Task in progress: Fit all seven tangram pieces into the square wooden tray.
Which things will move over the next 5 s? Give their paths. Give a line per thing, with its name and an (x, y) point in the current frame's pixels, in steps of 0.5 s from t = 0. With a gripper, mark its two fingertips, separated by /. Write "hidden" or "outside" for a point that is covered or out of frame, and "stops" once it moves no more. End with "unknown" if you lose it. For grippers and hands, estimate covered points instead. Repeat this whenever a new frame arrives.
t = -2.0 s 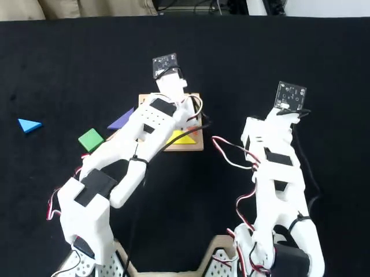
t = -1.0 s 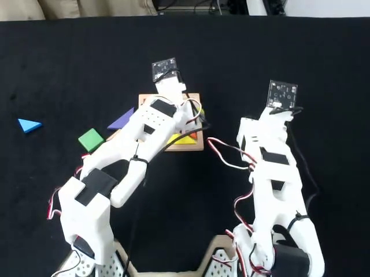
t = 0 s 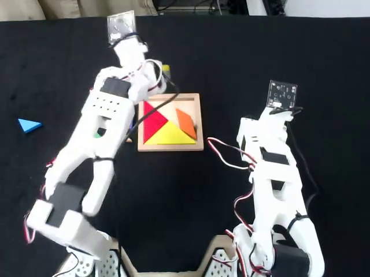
orange parallelogram: (187, 124) (187, 124) (187, 124) (187, 124) (188, 125) (188, 125) (189, 126) (189, 127) (190, 128) (189, 131) (187, 134)
left gripper: (147, 82)/(166, 77) (160, 115)/(173, 114) (171, 122)/(182, 121) (175, 123)/(185, 122) (181, 126)/(190, 127) (169, 119)/(178, 118) (174, 115)/(182, 115) (178, 111)/(187, 111) (179, 112)/(187, 112) (154, 96)/(164, 97) (130, 81)/(140, 81)

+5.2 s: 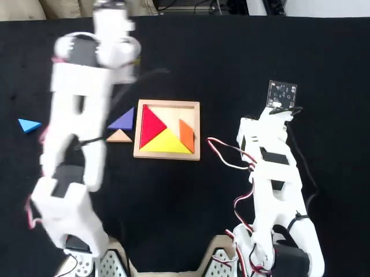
purple triangle: (124, 121) (124, 121) (124, 121) (124, 121) hidden (121, 120) (116, 119) (114, 118) (111, 117) stops
left gripper: (120, 75)/(131, 75) (64, 112)/(73, 115) (86, 124)/(96, 128) (109, 118)/(123, 124) (119, 119)/(140, 131) (113, 114)/(134, 124) (105, 106)/(125, 113) (91, 100)/(112, 105) (78, 94)/(99, 98) (72, 100)/(92, 107) (68, 110)/(87, 119)

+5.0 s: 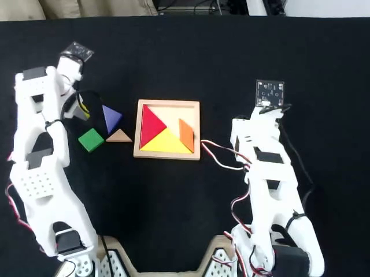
purple triangle: (110, 117) (111, 117) (114, 114) (117, 111) (118, 111) (118, 111) hidden hidden hidden (130, 115) (130, 115)
left gripper: (68, 110)/(87, 119) (91, 118)/(106, 129) (74, 110)/(91, 119) (58, 101)/(75, 109) (26, 143)/(43, 141) (29, 186)/(45, 178) (38, 192)/(53, 184) stops
right gripper: (250, 147)/(261, 148) (250, 147)/(261, 148) (240, 148)/(251, 148) (230, 150)/(241, 148) (172, 136)/(182, 127) (125, 126)/(133, 111) (120, 126)/(125, 108) (120, 126)/(124, 107) (127, 126)/(129, 109) (131, 116)/(133, 100) (133, 117)/(136, 100)

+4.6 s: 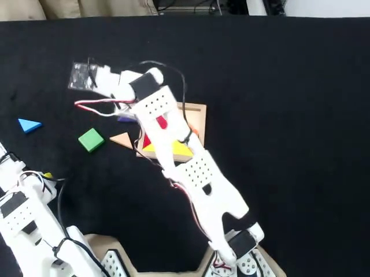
purple triangle: (130, 115) (130, 115) (130, 115) hidden hidden hidden hidden hidden (201, 121) (201, 119) hidden
right gripper: (130, 112)/(134, 97) (133, 118)/(136, 101) (136, 122)/(138, 105) (138, 122)/(137, 108) (138, 121)/(137, 107) (143, 110)/(144, 97) (152, 100)/(155, 87) (176, 111)/(183, 99) (195, 124)/(203, 113) (192, 120)/(200, 110) (186, 118)/(195, 108)

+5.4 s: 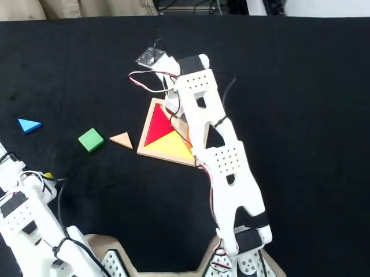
right gripper: (182, 118)/(192, 109) (185, 114)/(197, 107) (188, 113)/(200, 107) (184, 114)/(199, 107) (182, 112)/(199, 104) (182, 102)/(201, 94) (187, 106)/(205, 98) (190, 112)/(207, 105) (187, 110)/(203, 103) (184, 118)/(198, 109) (190, 120)/(204, 112)

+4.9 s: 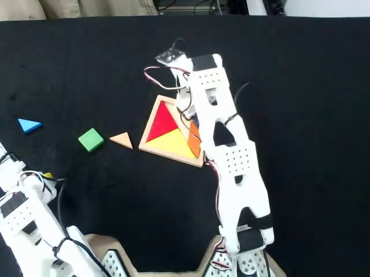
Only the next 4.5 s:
square wooden tray: (178, 131) (178, 131) (178, 133) (176, 137) (175, 142) (172, 151) stops
large red triangle: (162, 123) (162, 123) (161, 125) (159, 130) (157, 136) (154, 147) (154, 149) stops
large yellow triangle: (173, 143) (173, 143) (173, 145) (172, 150) (170, 156) (170, 166) stops
orange parallelogram: (195, 140) (195, 141) (194, 143) (193, 147) (193, 153) (193, 159) stops
purple triangle: (200, 117) hidden hidden hidden (196, 129) (192, 136) stops
left gripper: (38, 192)/(53, 184) (38, 192)/(53, 184) (38, 192)/(53, 184) (38, 192)/(53, 184) (39, 191)/(54, 184) (41, 190)/(57, 183) (52, 184)/(68, 178) (63, 178)/(80, 174) (79, 168)/(95, 172) (110, 144)/(127, 151)
right gripper: (190, 119)/(204, 111) (189, 124)/(203, 115) (187, 124)/(201, 115) (182, 116)/(196, 108) (176, 113)/(190, 104) (168, 115)/(181, 106) (177, 90)/(192, 82) (190, 80)/(208, 73) (223, 129)/(240, 125) (227, 146)/(242, 144)

